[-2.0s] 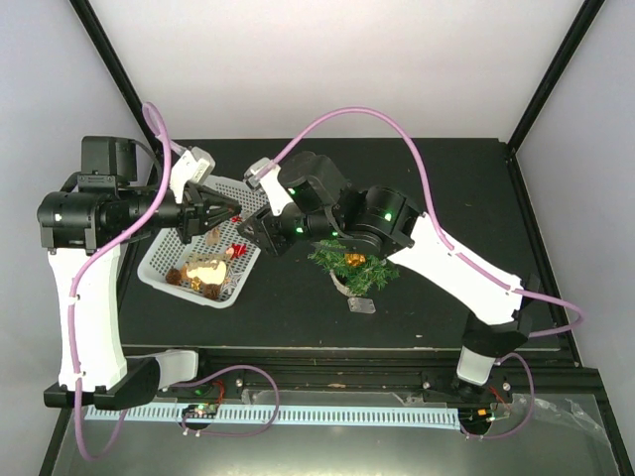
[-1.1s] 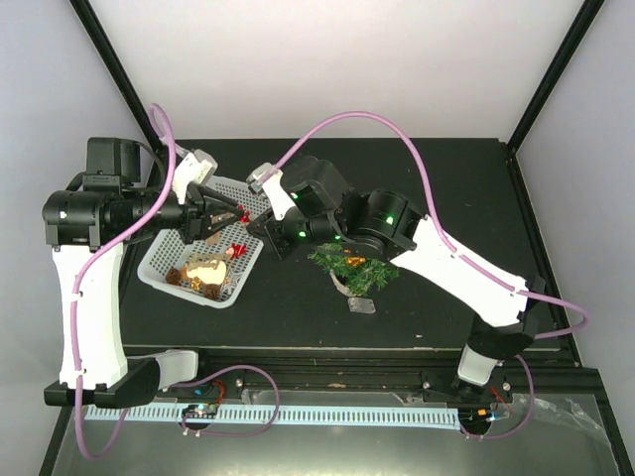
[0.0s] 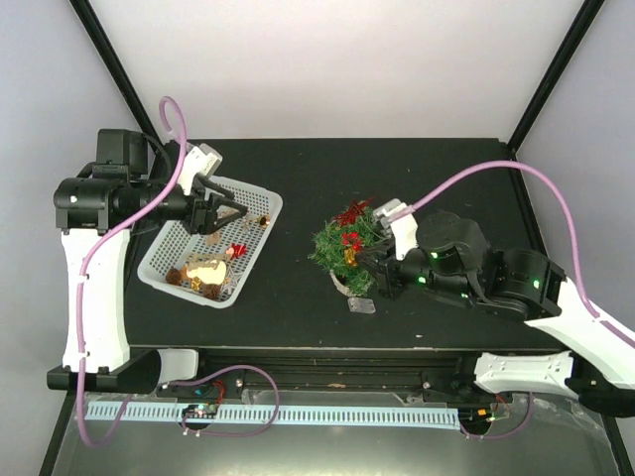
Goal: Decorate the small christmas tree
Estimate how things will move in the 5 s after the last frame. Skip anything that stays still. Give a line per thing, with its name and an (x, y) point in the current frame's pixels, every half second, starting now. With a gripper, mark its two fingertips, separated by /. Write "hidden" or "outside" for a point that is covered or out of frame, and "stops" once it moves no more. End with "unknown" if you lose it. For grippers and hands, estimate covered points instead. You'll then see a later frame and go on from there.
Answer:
red berry sprig ornament: (351, 240) (388, 220) (380, 220) (373, 222) (374, 224) stops
left gripper: (234, 195)/(248, 210) (235, 197)/(249, 210) (236, 198)/(249, 211) (236, 198)/(249, 211) (237, 200)/(250, 213) (238, 202)/(251, 214) (238, 203)/(250, 215) (235, 203)/(247, 216) (233, 203)/(243, 217) (229, 204)/(239, 217) (231, 217)/(242, 223)
right gripper: (355, 258)/(357, 254) (392, 236)/(394, 231) (381, 233)/(383, 229) (375, 233)/(376, 229) (377, 233)/(378, 228) (378, 232)/(379, 228) (379, 232)/(381, 225) (386, 229)/(388, 221) (392, 227)/(396, 218) (394, 229)/(399, 218) (390, 240)/(392, 226)

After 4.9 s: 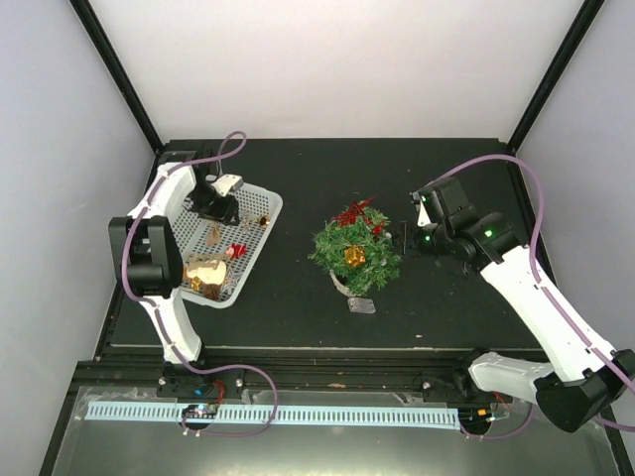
gold berry sprig ornament: (247, 222) (247, 222) (247, 222) (247, 222) (247, 222) (245, 226) (238, 219) (235, 215) (237, 220) (234, 205) (237, 204)
left gripper: (228, 216)/(239, 223) (240, 218)/(251, 220) (241, 219)/(252, 221) (243, 218)/(253, 220) (244, 218)/(248, 219) (241, 223)/(245, 224) (235, 213)/(239, 214) (234, 204)/(237, 207) (235, 213)/(236, 216) (232, 197)/(232, 200) (234, 196)/(234, 199)
right gripper: (391, 240)/(393, 226) (388, 241)/(390, 227) (386, 239)/(388, 225) (384, 238)/(386, 224) (384, 238)/(386, 224) (384, 238)/(386, 224) (386, 238)/(388, 224) (393, 236)/(395, 222) (382, 209)/(388, 199) (288, 179)/(300, 171) (273, 189)/(285, 181)

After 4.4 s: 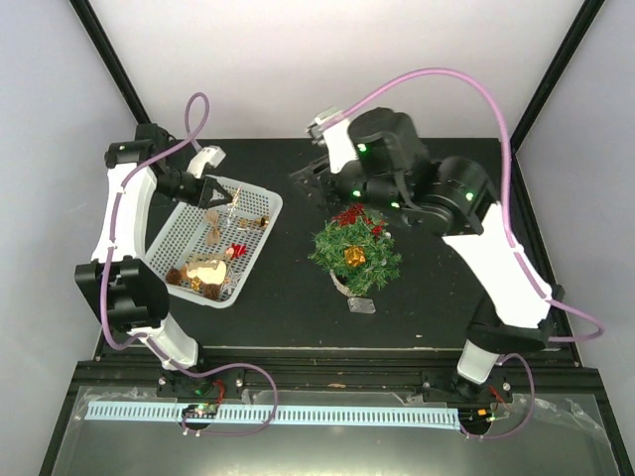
gold berry sprig ornament: (233, 205) (236, 204) (239, 202) (242, 205) (243, 210) (243, 208) (242, 194) (268, 174) (385, 215) (395, 252) (407, 263)
left gripper: (231, 197)/(232, 200) (233, 196)/(234, 199) (236, 194)/(236, 198) (238, 196)/(238, 200) (239, 199)/(239, 203) (239, 199)/(239, 203) (240, 195)/(239, 199) (238, 192)/(238, 196) (240, 198)/(239, 202) (249, 208)/(248, 212) (251, 211)/(250, 214)
right gripper: (290, 178)/(303, 170) (275, 188)/(287, 179) (261, 198)/(272, 189) (251, 201)/(261, 192) (239, 197)/(246, 190) (233, 190)/(237, 184) (234, 177)/(236, 171) (261, 158)/(263, 152) (387, 201)/(389, 195) (398, 241)/(399, 235) (409, 253)/(411, 248)

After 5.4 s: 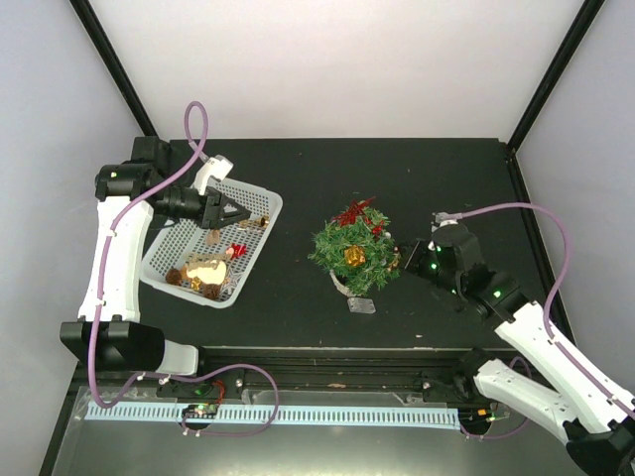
left gripper: (251, 212)/(250, 216) (253, 216)/(252, 220) (254, 219)/(253, 223) (255, 221)/(254, 225) (255, 222)/(254, 226) (255, 222)/(254, 226) (259, 238)/(256, 243) (269, 247)/(264, 252) (285, 248)/(278, 252) (313, 240)/(305, 245) (328, 239)/(319, 246)
right gripper: (397, 250)/(399, 245) (396, 249)/(398, 244) (395, 250)/(397, 245) (393, 254)/(395, 248) (391, 257)/(394, 248) (395, 253)/(392, 230) (406, 257)/(404, 235) (409, 255)/(408, 237) (405, 250)/(403, 233) stops

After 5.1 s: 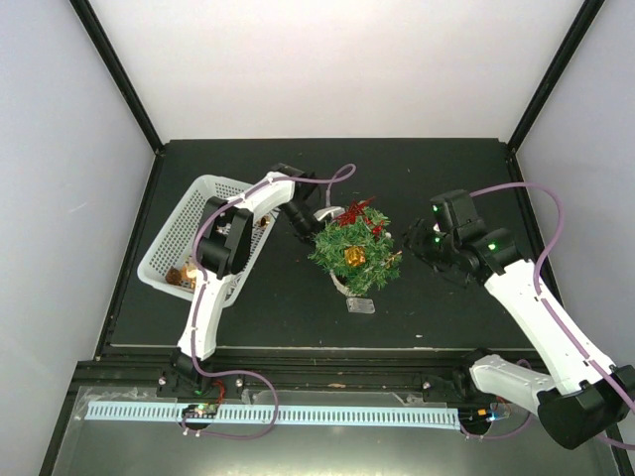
silver berry sprig ornament: hidden hidden hidden hidden (315, 221) (296, 208) (301, 220) (305, 231) (309, 241) (314, 242) (316, 241)
left gripper: (328, 242)/(319, 249) (326, 244)/(316, 250) (324, 245)/(318, 249) (320, 238)/(317, 241) (307, 226)/(304, 229) (286, 212)/(283, 216) (291, 220)/(288, 223) (295, 228)/(292, 231) (301, 234)/(298, 238) (308, 236)/(305, 240) (312, 238)/(309, 241)

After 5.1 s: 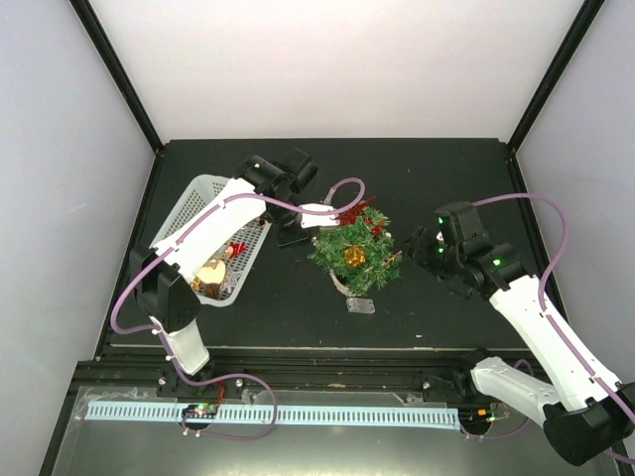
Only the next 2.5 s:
left gripper: (313, 238)/(310, 242) (315, 240)/(311, 244) (317, 230)/(310, 244) (313, 223)/(304, 239) (260, 184)/(249, 196) (232, 226)/(211, 244)
right gripper: (403, 252)/(407, 238) (403, 252)/(407, 238) (403, 252)/(407, 238) (407, 251)/(409, 235) (414, 218)/(408, 189) (446, 279)/(431, 243)

